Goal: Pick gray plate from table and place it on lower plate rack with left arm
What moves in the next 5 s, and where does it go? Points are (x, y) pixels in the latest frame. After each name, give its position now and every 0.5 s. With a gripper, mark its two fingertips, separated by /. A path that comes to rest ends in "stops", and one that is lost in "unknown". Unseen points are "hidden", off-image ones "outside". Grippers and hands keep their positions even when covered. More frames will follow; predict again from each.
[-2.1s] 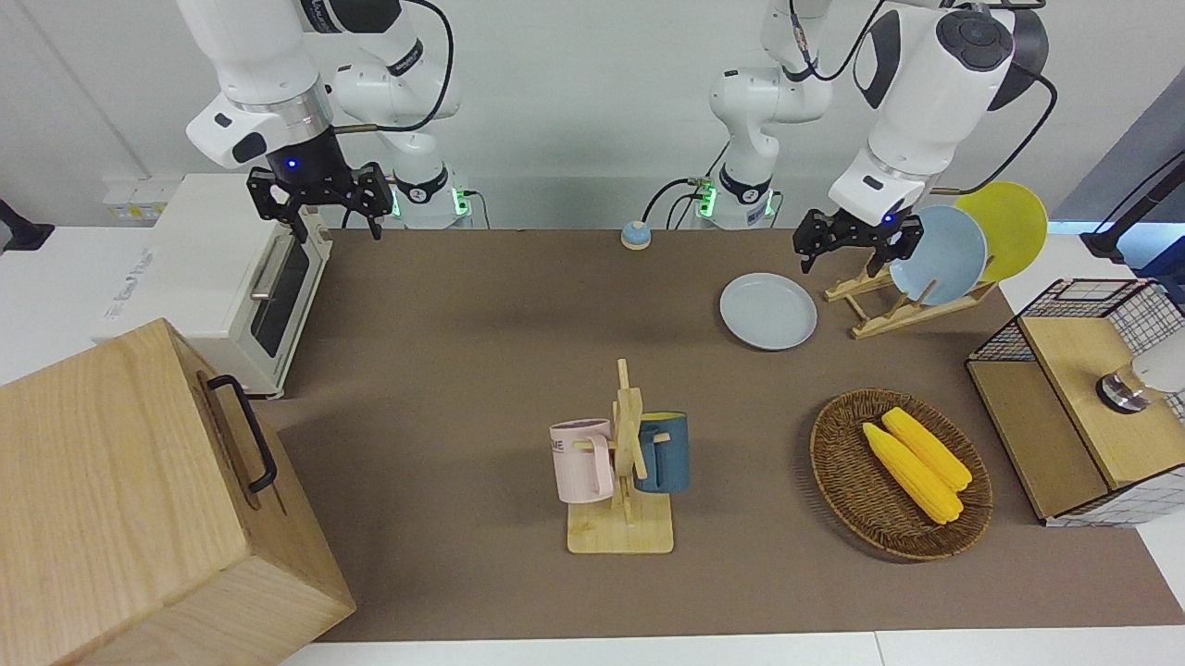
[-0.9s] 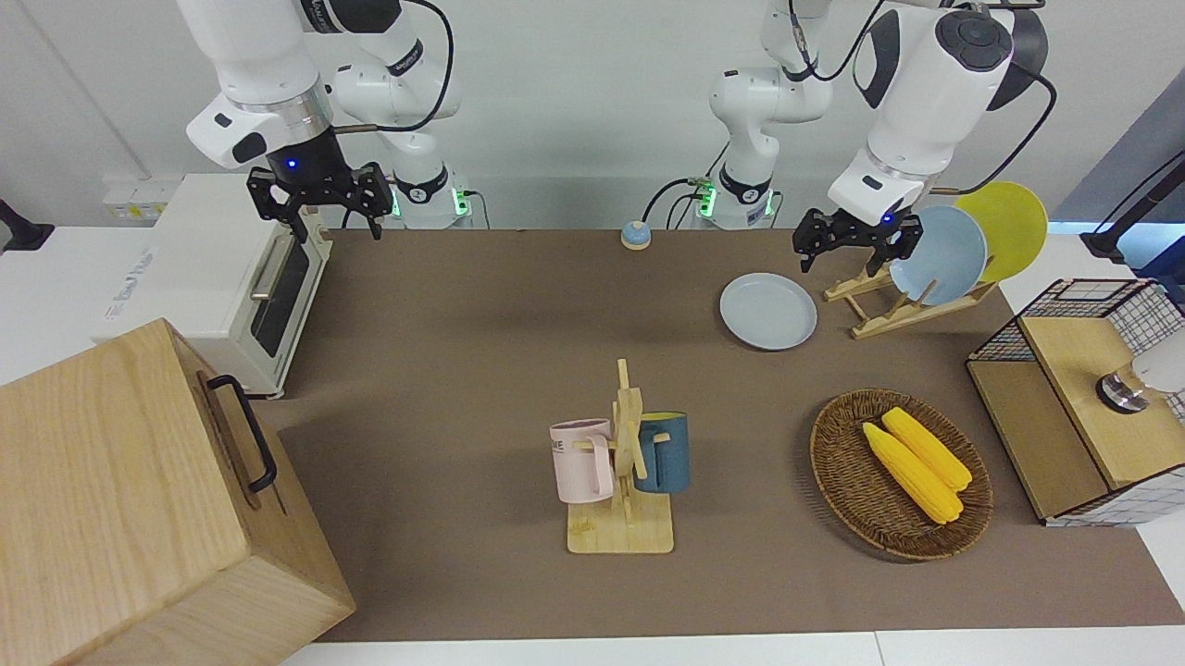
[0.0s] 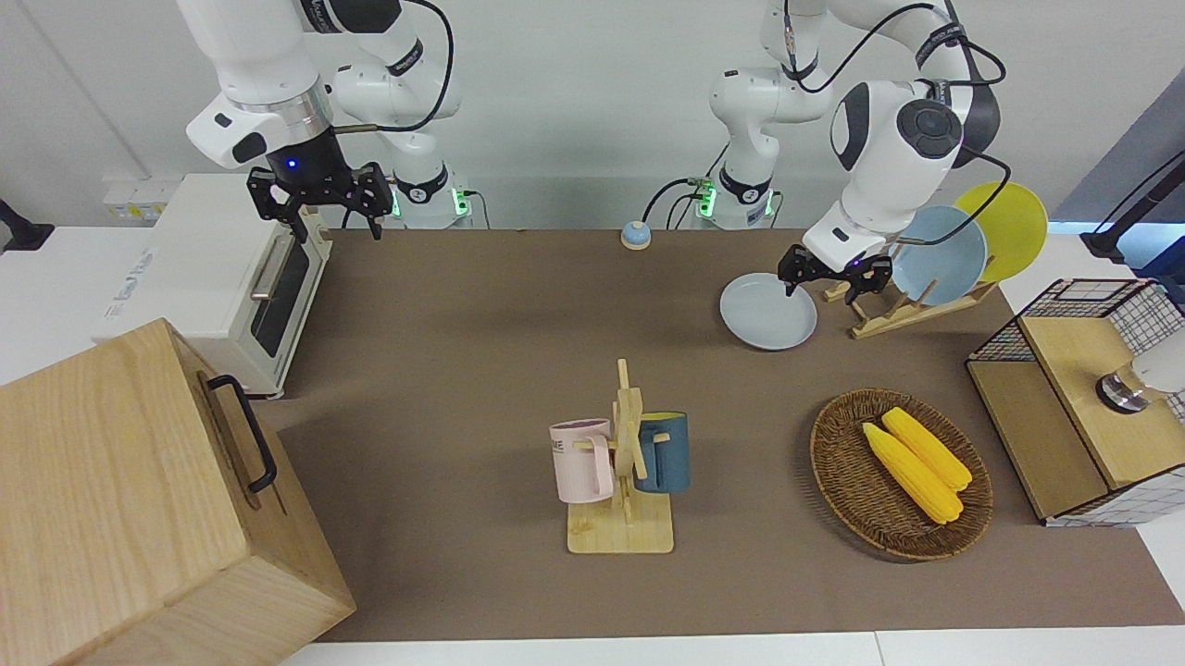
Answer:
robot's left gripper: (790, 292)/(845, 300) (788, 294)/(841, 304) (784, 301)/(834, 314) (781, 312)/(829, 326) (782, 319)/(829, 332) (779, 325)/(824, 338) (778, 327)/(823, 341) (786, 333)/(814, 341) (800, 336)/(806, 338) (804, 335)/(808, 336) (827, 316)/(830, 317)

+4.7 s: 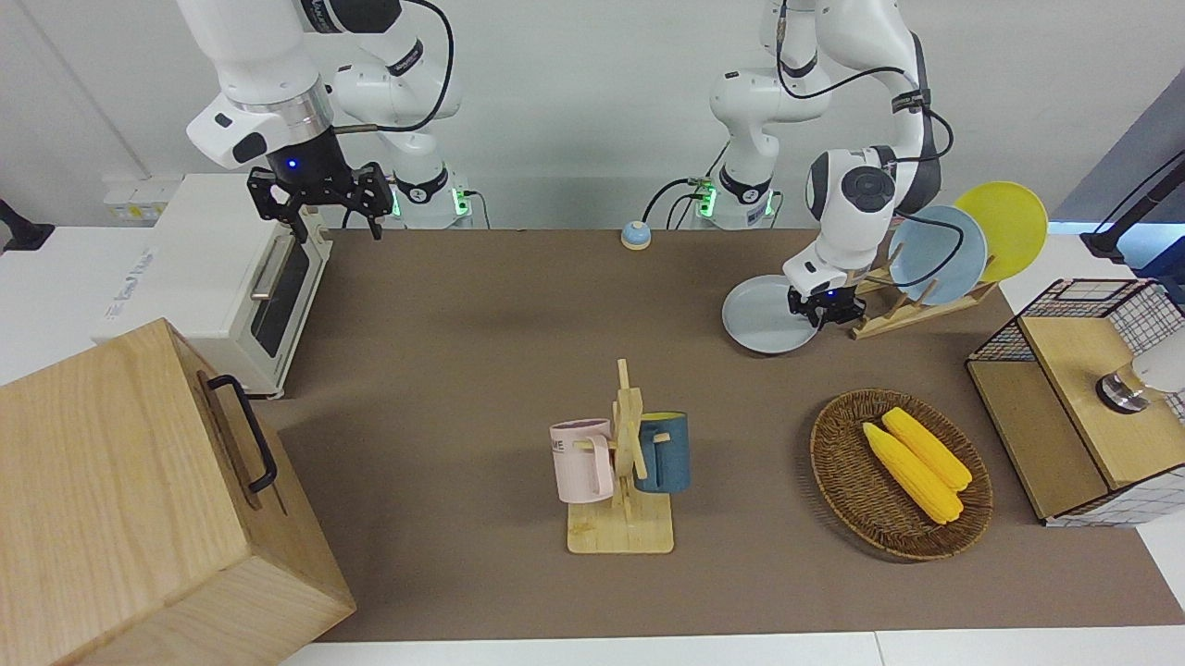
gray plate: (772, 314) (784, 305) (799, 278) (811, 252) (817, 241) (853, 225) (894, 211) (888, 220) (892, 236) (906, 254) (907, 263)
robot's left gripper: (814, 326)/(818, 327) (833, 308)/(836, 309) (850, 276)/(854, 277) (862, 251)/(866, 252) (876, 232)/(879, 232) (919, 204)/(923, 204) (948, 187)/(952, 187) (935, 186)/(939, 185) (933, 195)/(936, 193) (940, 211)/(943, 209) (937, 224)/(939, 221)

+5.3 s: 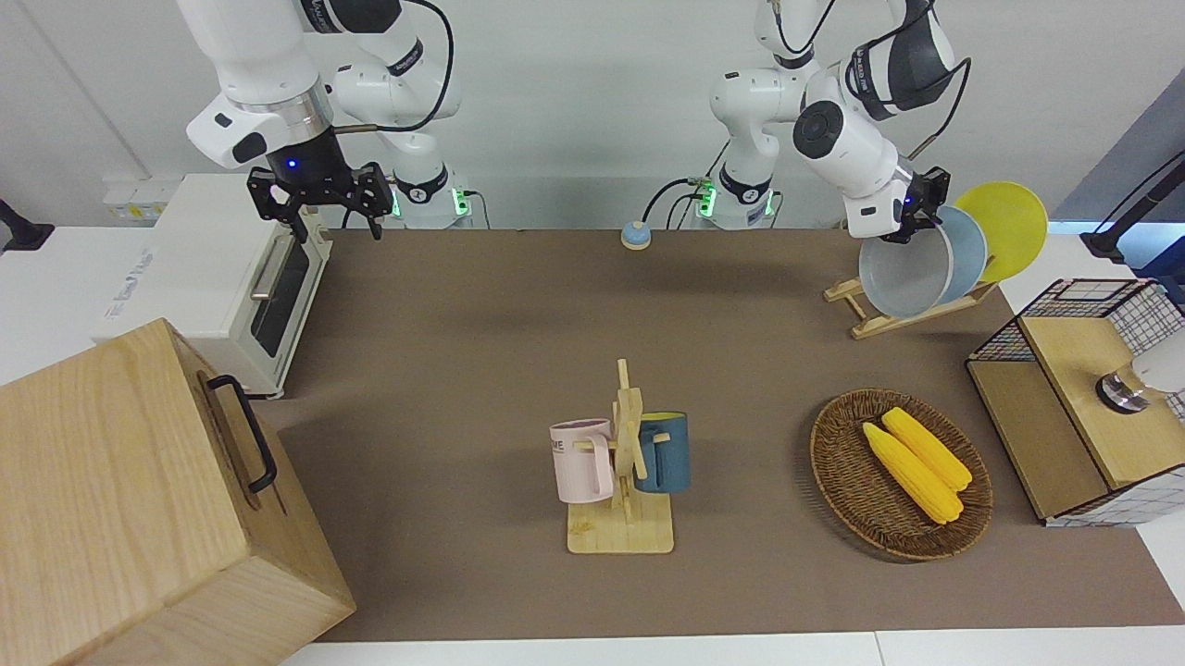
gray plate: (905, 266) (894, 269) (886, 270) (884, 272) stops
robot's left gripper: (933, 225)/(936, 223) (919, 229)/(921, 227) (910, 231)/(912, 229) (905, 234)/(907, 231) (898, 242)/(908, 231) (882, 255)/(916, 215) (885, 257)/(920, 216) (872, 260)/(914, 220) (836, 256)/(885, 225) (800, 244)/(855, 230) (786, 239)/(842, 233)

